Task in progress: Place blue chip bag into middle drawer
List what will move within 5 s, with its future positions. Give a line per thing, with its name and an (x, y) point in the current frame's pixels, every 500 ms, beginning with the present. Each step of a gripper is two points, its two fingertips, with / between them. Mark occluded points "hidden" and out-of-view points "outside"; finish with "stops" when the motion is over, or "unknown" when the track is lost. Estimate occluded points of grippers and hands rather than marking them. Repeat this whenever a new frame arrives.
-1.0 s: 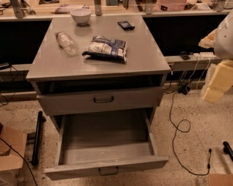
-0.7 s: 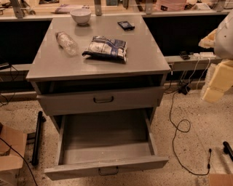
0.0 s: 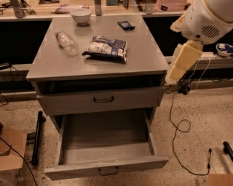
blue chip bag: (106, 49) (106, 49) (106, 49) (106, 49) (106, 49) (106, 49) (106, 49) (104, 50) (103, 50) (101, 52) (98, 54)
robot gripper with yellow fingers: (170, 81)/(172, 28) (164, 82)/(166, 30) (147, 82)/(149, 35) (127, 77)/(132, 37) (118, 73)/(123, 37) (111, 69)/(118, 37) (107, 67)/(115, 38) (108, 65)/(115, 42) (110, 61)/(113, 49) (111, 58)/(113, 50) (111, 57)/(112, 47)

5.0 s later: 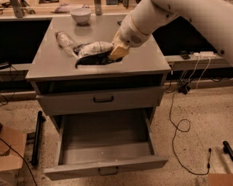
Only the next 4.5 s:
blue chip bag: (98, 54) (99, 91) (100, 128) (103, 133) (104, 134) (106, 137) (110, 140) (113, 143) (114, 144) (115, 149)
robot gripper with yellow fingers: (111, 57)/(112, 47) (114, 93)/(114, 81) (118, 128)/(117, 115) (119, 135)/(119, 124) (118, 136)/(118, 126) (118, 140)/(118, 130) (119, 143)/(121, 135) (122, 146)/(123, 139) (122, 147)/(123, 140) (120, 153)/(127, 136)

